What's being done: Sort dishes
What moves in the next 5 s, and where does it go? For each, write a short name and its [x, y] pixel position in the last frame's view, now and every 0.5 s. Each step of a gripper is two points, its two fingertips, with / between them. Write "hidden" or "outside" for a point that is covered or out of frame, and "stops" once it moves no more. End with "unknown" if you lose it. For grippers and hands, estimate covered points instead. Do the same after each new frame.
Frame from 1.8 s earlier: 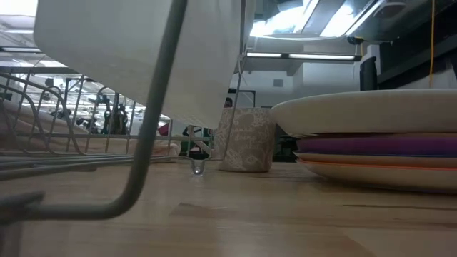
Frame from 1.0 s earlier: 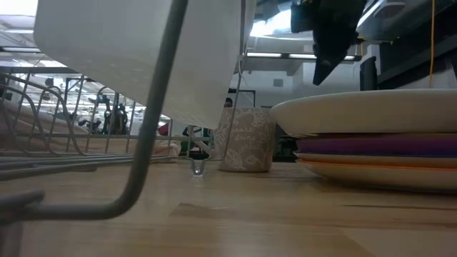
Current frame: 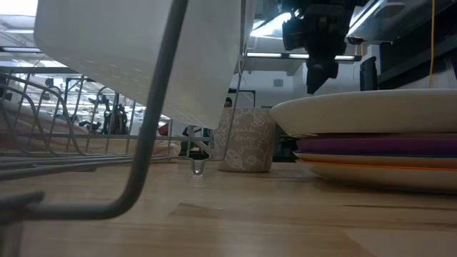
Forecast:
white plate: [389, 113] [389, 112] [390, 112] [385, 114] [377, 117] [372, 117] [376, 114] [385, 109] [391, 108] [387, 106] [368, 97]
right gripper: [310, 94]/[331, 79] [308, 101]/[326, 97] [307, 109]/[322, 116] [308, 114]/[316, 124] [316, 109]/[314, 113] [323, 94]/[320, 94] [332, 83]/[329, 82] [343, 74]/[339, 72] [351, 71]/[346, 70] [347, 65]/[343, 64] [332, 47]/[329, 46]

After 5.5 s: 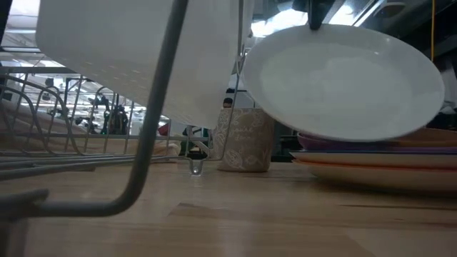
white plate: [343, 83] [356, 106] [370, 129] [375, 149] [366, 166] [357, 182] [357, 182] [357, 182] [357, 182] [351, 183] [340, 184]
beige floral mug: [241, 140] [236, 140] [231, 140] [228, 141] stops
right gripper: [314, 30]/[314, 28] [315, 31]/[308, 21] [316, 31]/[302, 14] [316, 31]/[298, 10] outside outside outside outside outside outside outside

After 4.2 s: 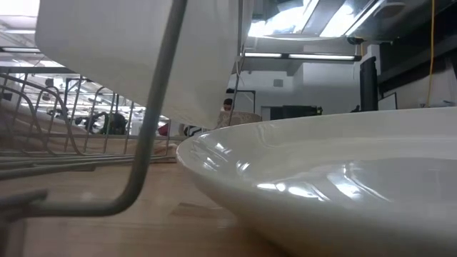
white plate: [357, 182] [346, 183] [336, 184] [326, 185] [303, 186] [264, 175] [264, 176] [307, 153] [351, 130] [373, 87] [378, 34]
wire dish rack with white caddy: [108, 99] [108, 99] [108, 99] [106, 99] [101, 99] [74, 87] stops

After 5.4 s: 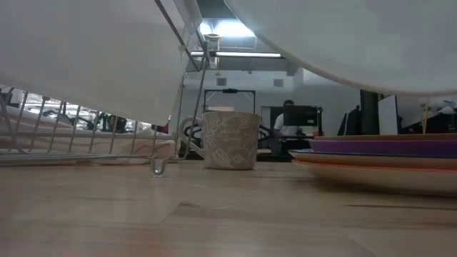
white plate: [361, 14] [354, 16] [348, 18] [335, 6] [298, 12] [269, 5] [254, 6] [242, 11] [240, 12] [259, 2] [257, 2]
right gripper: outside outside outside outside outside outside outside outside [346, 20]/[364, 1] [330, 7]/[345, 0] [314, 7]/[327, 0]

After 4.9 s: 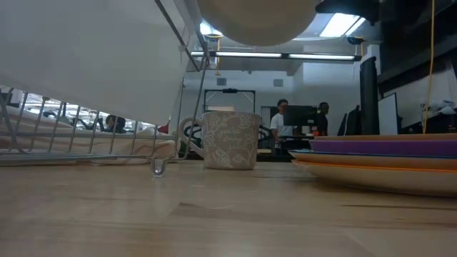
white plate: [257, 2] [259, 1] [258, 2] [258, 3] [258, 4] [259, 4] [264, 4] [267, 4] stops
right gripper: [315, 9]/[327, 0] [313, 0]/[325, 0] [310, 4]/[318, 0] [312, 9]/[318, 1] [311, 10]/[317, 2] [310, 11]/[316, 4] [305, 7]/[311, 3] [301, 6]/[307, 5] [298, 14]/[304, 14] [297, 19]/[302, 19] [297, 19]/[302, 20]

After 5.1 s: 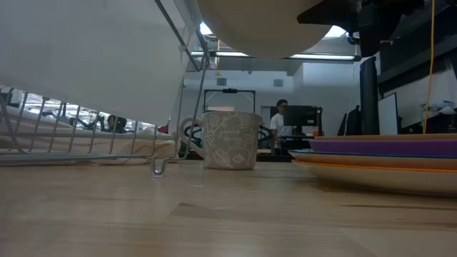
white plate: [268, 6] [268, 6] [267, 4] [266, 2] [265, 2] [262, 1] [255, 0] stops

